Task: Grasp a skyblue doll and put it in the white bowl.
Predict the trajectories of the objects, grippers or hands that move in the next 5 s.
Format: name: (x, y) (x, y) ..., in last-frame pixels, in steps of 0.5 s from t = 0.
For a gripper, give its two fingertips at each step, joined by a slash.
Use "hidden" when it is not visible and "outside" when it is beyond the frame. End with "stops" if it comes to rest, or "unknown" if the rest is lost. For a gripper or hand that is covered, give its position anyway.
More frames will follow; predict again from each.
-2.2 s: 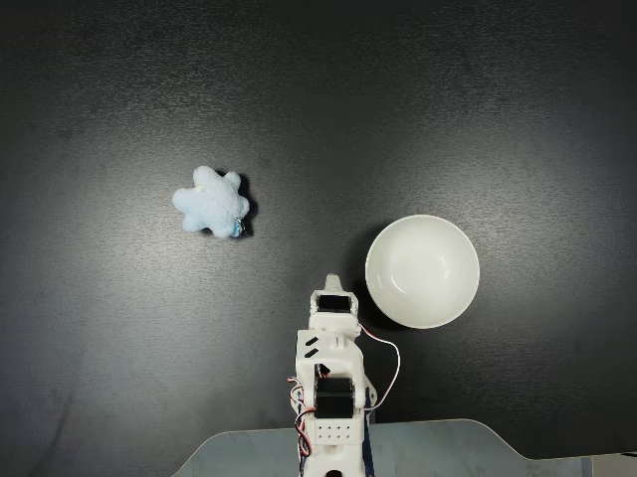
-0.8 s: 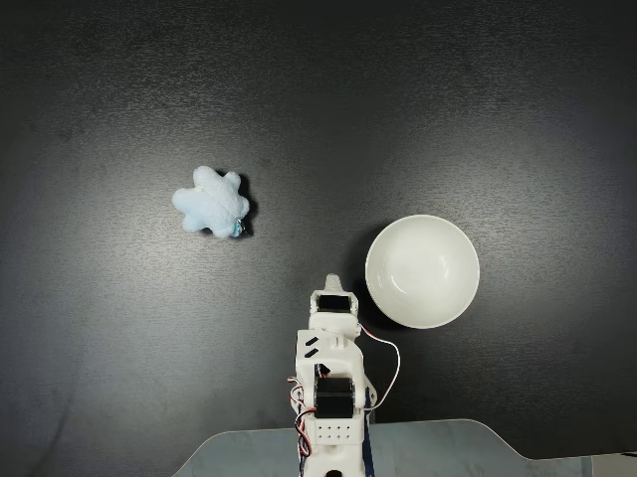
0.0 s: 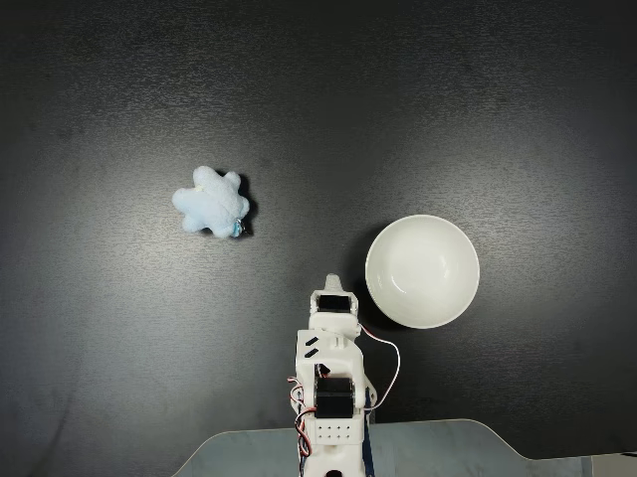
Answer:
white robot gripper: (332, 275)/(332, 280) (332, 275)/(332, 280) (314, 242)/(315, 248) (294, 227)/(296, 233) (275, 212)/(277, 218) (230, 236)/(230, 242) (185, 261)/(183, 268) (197, 241)/(193, 252) (198, 224)/(202, 246) (216, 203)/(225, 236) (222, 196)/(230, 236)

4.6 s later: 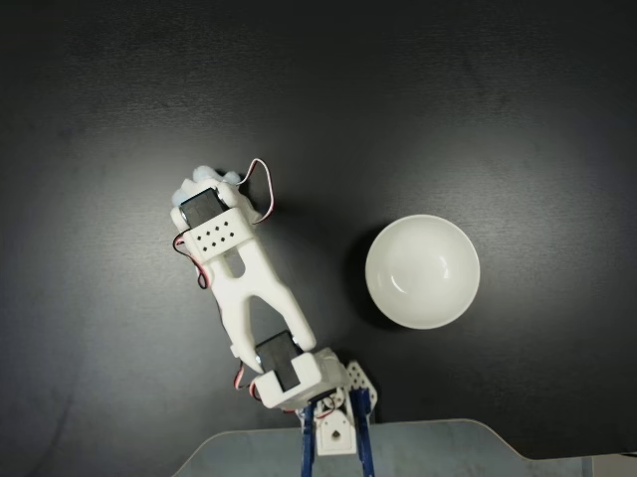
sky-blue plush doll: (211, 202) (211, 202) (211, 201) (204, 207) (203, 208) (205, 207) (240, 211) (324, 222) (409, 232) (451, 246) (429, 266)
white robot gripper: (221, 199)/(230, 234) (222, 195)/(230, 236) (216, 192)/(226, 233) (206, 193)/(211, 229) (204, 194)/(208, 225) (204, 194)/(207, 220) (240, 197)/(241, 221) (331, 205)/(327, 231) (422, 214)/(413, 240) (468, 227)/(457, 253) (447, 248)/(437, 272)

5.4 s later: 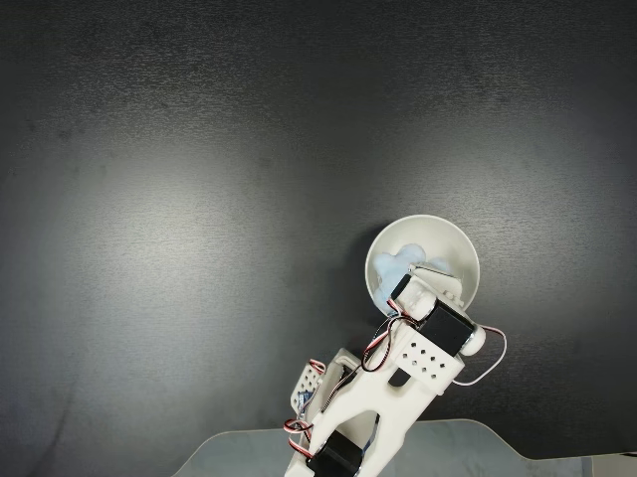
sky-blue plush doll: (412, 282) (417, 274) (425, 267) stops
white robot gripper: (430, 264)/(421, 287) (434, 245)/(421, 287) (453, 212)/(430, 279) (457, 196)/(429, 267) (408, 223)/(391, 269) (359, 249)/(352, 270) (330, 261)/(330, 266) (330, 267)/(330, 271) (330, 275)/(331, 280) stops

